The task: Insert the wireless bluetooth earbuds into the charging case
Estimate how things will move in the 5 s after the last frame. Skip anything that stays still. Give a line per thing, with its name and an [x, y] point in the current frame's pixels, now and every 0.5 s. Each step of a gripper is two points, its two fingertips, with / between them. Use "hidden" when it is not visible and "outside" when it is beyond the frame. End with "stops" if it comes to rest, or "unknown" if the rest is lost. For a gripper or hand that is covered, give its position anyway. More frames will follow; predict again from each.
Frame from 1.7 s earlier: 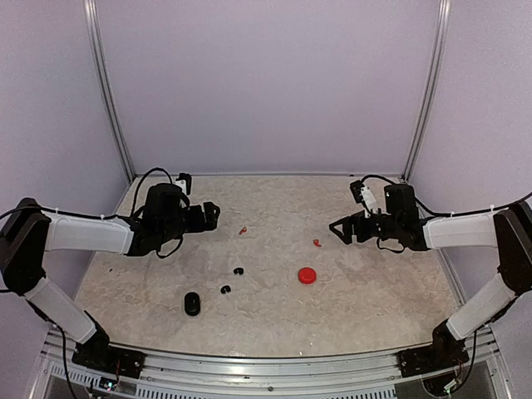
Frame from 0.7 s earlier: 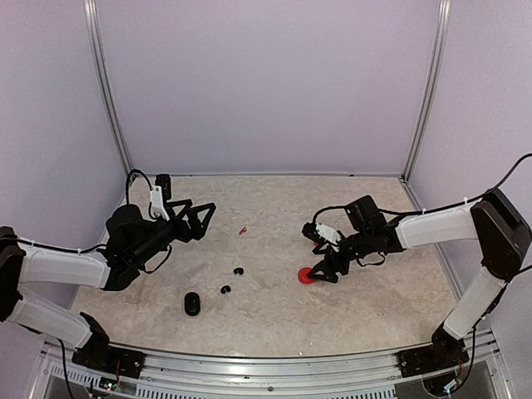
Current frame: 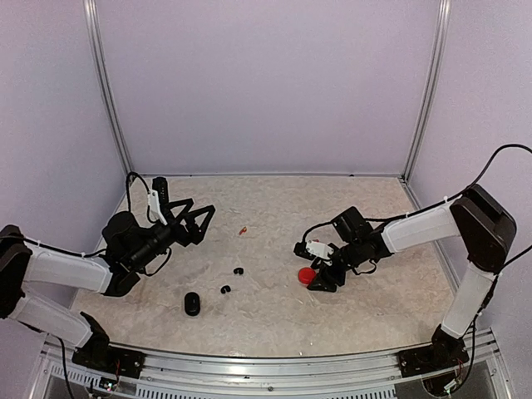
red charging case: [307, 275] [303, 273] [291, 263] [272, 246] [268, 236] [268, 231] [266, 232] [267, 242] [271, 253] [276, 258] [278, 257]
robot's left gripper: [191, 201]/[212, 208] [189, 201]/[208, 205] [204, 209]/[220, 213] [238, 228]/[247, 235] [255, 236]/[262, 241] [264, 236]/[268, 238] [264, 237]/[267, 240] [264, 236]/[265, 242] [271, 256]/[271, 264] [274, 256]/[274, 264] [277, 257]/[277, 265]
robot's right gripper: [309, 288]/[313, 268] [306, 287]/[309, 271] [289, 266]/[293, 248] [268, 250]/[275, 230] [263, 244]/[271, 224] [262, 246]/[271, 225] [267, 257]/[286, 217] [293, 250]/[308, 212] [283, 271]/[285, 246] [282, 273]/[283, 258] [282, 272]/[282, 258]

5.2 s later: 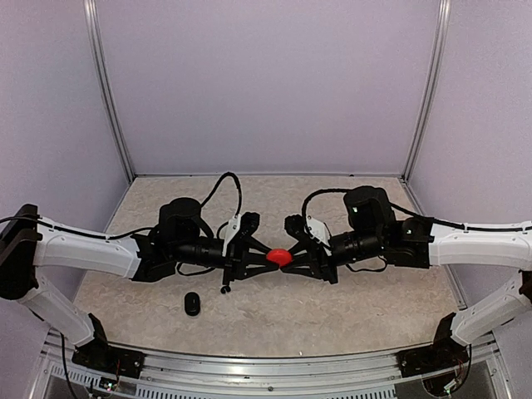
robot's left gripper: [278, 257]/[278, 265] [277, 253]/[278, 266] [277, 257]/[277, 264] [277, 257]/[277, 265] [278, 257]/[278, 265] [279, 252]/[279, 267] [278, 248]/[279, 262] [273, 242]/[275, 256] [272, 236]/[274, 253] [278, 242]/[281, 261] [274, 238]/[276, 255]

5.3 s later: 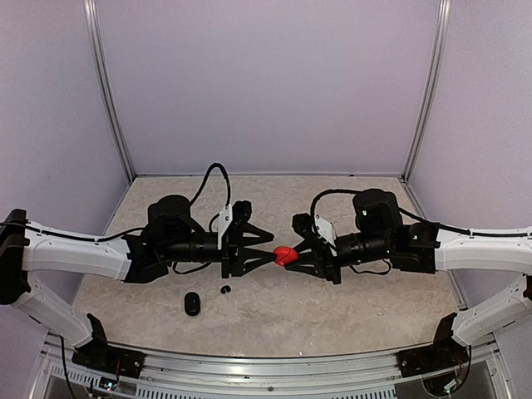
red charging case: [285, 256] [285, 257] [285, 255] [284, 254] [290, 253] [306, 243] [335, 217] [348, 207] stops
robot's left gripper: [272, 237]/[275, 256] [277, 238]/[280, 261] [279, 240]/[282, 259] [273, 236]/[277, 254] [268, 229]/[273, 247] [261, 202]/[270, 214] [298, 221]/[309, 229] [308, 232]/[319, 237] [310, 237]/[319, 242] [307, 243]/[311, 246] [271, 266]/[275, 269]
robot's right gripper: [286, 266]/[287, 258] [286, 268]/[286, 259] [286, 266]/[287, 258] [286, 265]/[287, 257] [286, 268]/[287, 260] [308, 254]/[309, 246] [339, 223]/[342, 217] [345, 219]/[348, 213] [345, 220]/[349, 214] [345, 220]/[348, 214] [342, 222]/[345, 217]

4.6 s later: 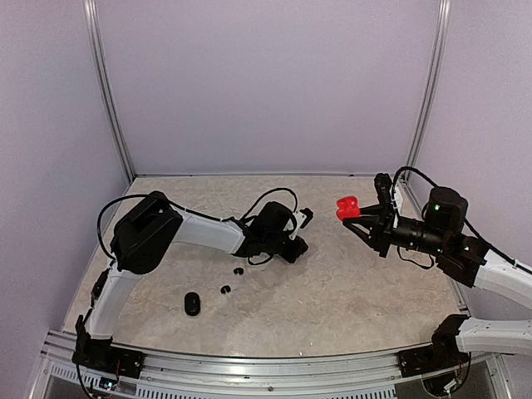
red charging case: [348, 209] [344, 211] [342, 214] [341, 215] [341, 216] stops
robot's left gripper: [302, 247]/[306, 250] [269, 268]/[272, 271] [263, 269]/[271, 274] [263, 270]/[270, 275] [268, 267]/[274, 272] [266, 270]/[270, 273] [260, 251]/[264, 253] [255, 288]/[260, 291] [229, 314]/[237, 319] [229, 309]/[240, 317] [226, 314]/[232, 319]
robot's right gripper: [345, 220]/[348, 215] [340, 223]/[343, 218] [339, 225]/[342, 219] [339, 226]/[342, 221] [339, 227]/[342, 222] [339, 227]/[342, 222] [337, 227]/[340, 221] stops

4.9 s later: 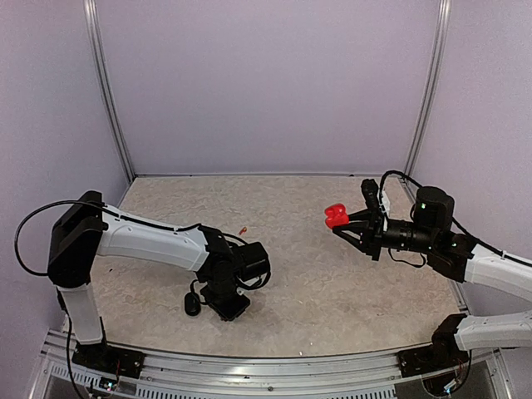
red charging case: [337, 216] [337, 214] [330, 208] [308, 215] [290, 223] [288, 217] [288, 215] [289, 215] stops
red earbud: hidden hidden hidden [255, 195] [261, 203] [272, 216] [277, 216] [278, 211] stops
robot's left gripper: [226, 314]/[232, 319] [230, 308]/[235, 312] [247, 217]/[251, 219] [253, 193]/[257, 197] [262, 202]/[265, 208] [276, 217]/[278, 224] [279, 216]/[282, 223] [279, 209]/[282, 216] [281, 209]/[284, 216] stops
robot's right gripper: [335, 228]/[337, 222] [335, 228]/[337, 222] [329, 219]/[332, 213] [304, 227]/[306, 219] [287, 238]/[287, 227] [284, 233]/[285, 222] [283, 232]/[284, 221] stops

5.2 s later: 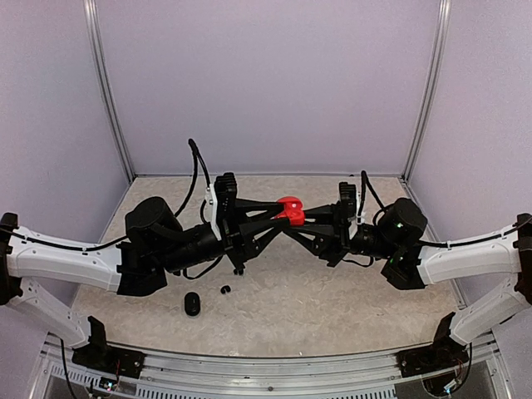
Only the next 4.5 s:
red earbud: [280, 215] [282, 214] [283, 210] [283, 206] [284, 204] [285, 204] [286, 203] [285, 205] [285, 210] [286, 214]
robot's left gripper: [282, 206]/[288, 220] [274, 205]/[285, 228] [267, 203]/[281, 223] [272, 203]/[281, 216] [279, 203]/[283, 209] [280, 203]/[285, 210] [278, 201]/[284, 209] [277, 201]/[278, 202] [274, 202]/[278, 206] [262, 198]/[267, 205]
robot's right gripper: [285, 228]/[285, 219] [285, 224]/[286, 215] [286, 220]/[288, 211] [288, 215]/[290, 207] [287, 216]/[290, 208] [287, 217]/[290, 208] [287, 217]/[291, 208] [288, 218]/[291, 209] [290, 218]/[292, 210] [290, 224]/[293, 215]

